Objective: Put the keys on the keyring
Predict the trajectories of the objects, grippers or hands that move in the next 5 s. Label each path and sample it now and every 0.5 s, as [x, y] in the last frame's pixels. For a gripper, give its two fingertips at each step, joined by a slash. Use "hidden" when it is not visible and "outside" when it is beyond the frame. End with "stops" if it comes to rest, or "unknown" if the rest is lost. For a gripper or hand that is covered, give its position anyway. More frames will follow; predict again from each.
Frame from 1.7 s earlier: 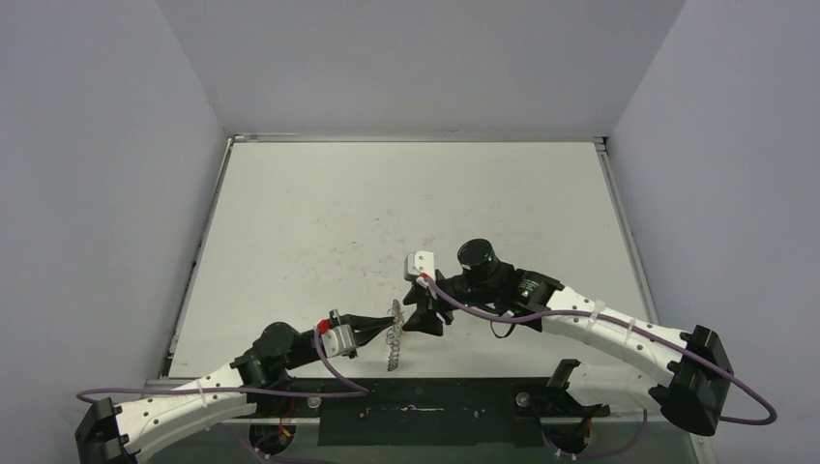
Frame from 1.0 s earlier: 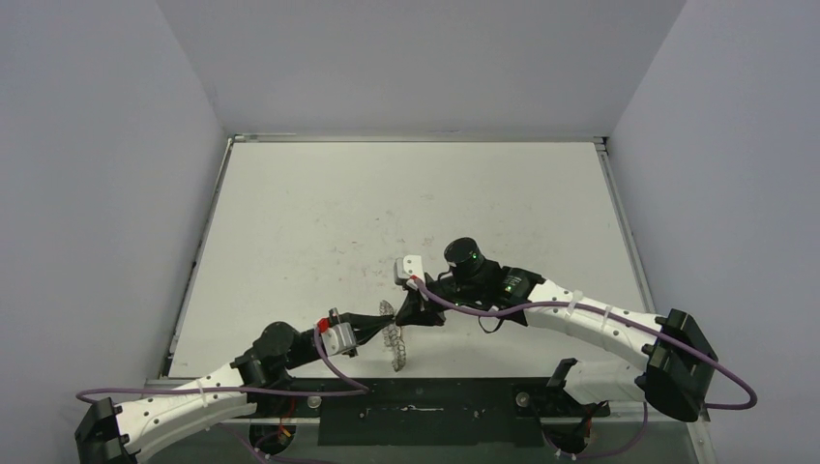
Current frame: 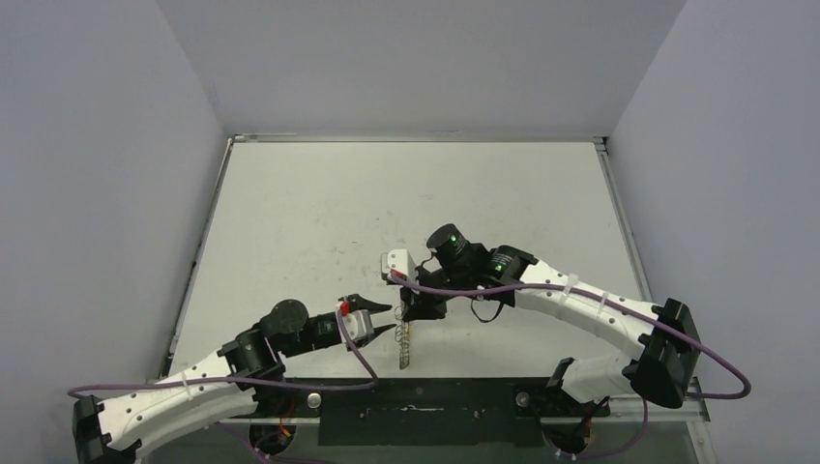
robot's right gripper: [403, 318]/[403, 315] [401, 322]/[401, 318] [401, 323]/[401, 320] [400, 323]/[400, 320] [400, 325]/[399, 315] [400, 319]/[402, 296] [403, 310]/[405, 301] [407, 319]/[409, 302] [404, 319]/[405, 303] [404, 318]/[404, 315] [403, 320]/[403, 317]

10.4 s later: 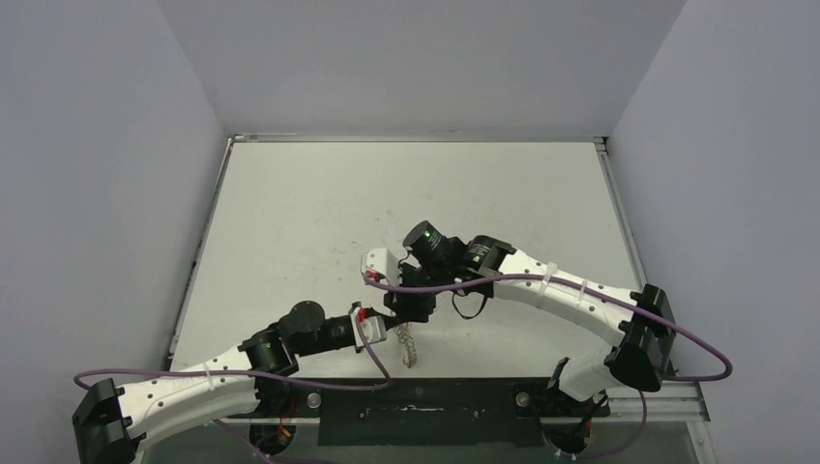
robot's left gripper: [400, 319]/[401, 322] [399, 318]/[400, 321] [399, 315]/[400, 318] [399, 316]/[399, 319] [399, 316]/[400, 319] [399, 316]/[400, 319] [399, 316]/[400, 319] [399, 316]/[399, 319] [391, 303]/[395, 314] [392, 305]/[395, 316] [395, 309]/[396, 315]
robot's right gripper: [399, 319]/[399, 303] [401, 317]/[405, 291] [406, 320]/[407, 312] [406, 323]/[407, 319] [409, 329]/[410, 312] [410, 326]/[408, 306] [400, 319]/[399, 307] [401, 319]/[400, 316] [402, 305]/[402, 302] [400, 310]/[400, 307] [400, 312]/[400, 309]

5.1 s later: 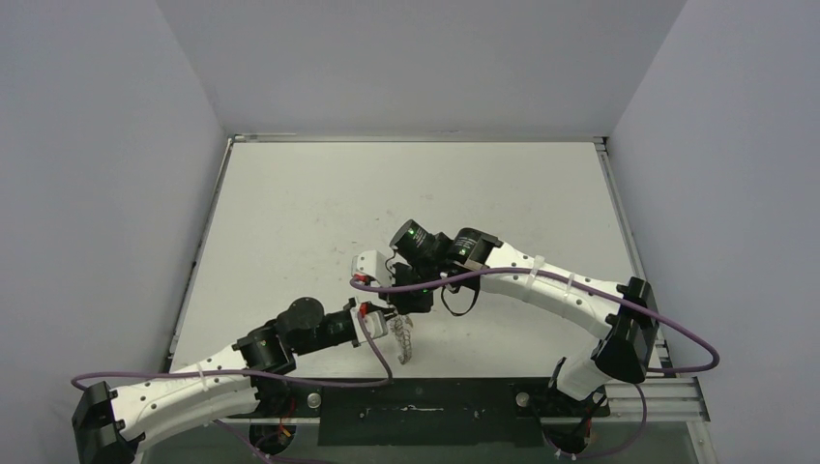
robot's right gripper: [400, 312]/[400, 309] [401, 313]/[401, 310] [401, 313]/[401, 310] [400, 315]/[400, 307] [409, 310]/[409, 281] [402, 307]/[401, 298] [400, 309]/[399, 305] [403, 304]/[402, 300] [401, 307]/[401, 304] stops

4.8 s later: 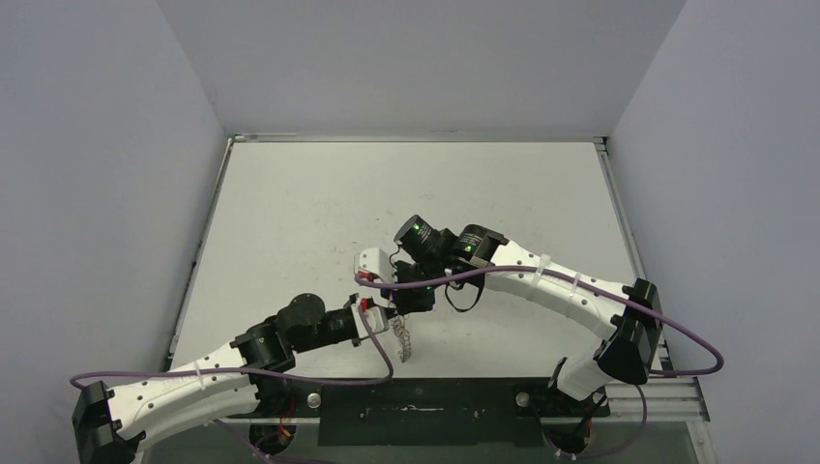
robot's right gripper: [399, 313]/[399, 309] [399, 312]/[399, 309] [399, 312]/[399, 307] [403, 302]/[406, 276] [398, 304]/[401, 287] [398, 302]/[399, 300] [398, 304]/[399, 301] [400, 310]/[401, 300] [400, 314]/[399, 294] [394, 314]/[392, 305] [393, 310]/[392, 307]

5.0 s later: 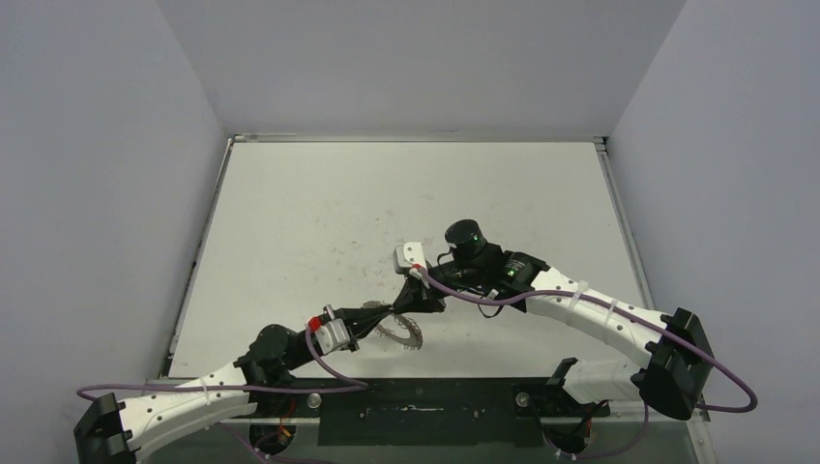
robot's right gripper: [393, 310]/[392, 307] [397, 307]/[397, 303] [399, 303]/[399, 299] [398, 311]/[398, 307] [398, 311]/[399, 308] [399, 311]/[399, 307] [402, 310]/[404, 283] [400, 314]/[399, 298] [399, 310]/[399, 306] [402, 316]/[402, 297] [399, 310]/[397, 291]

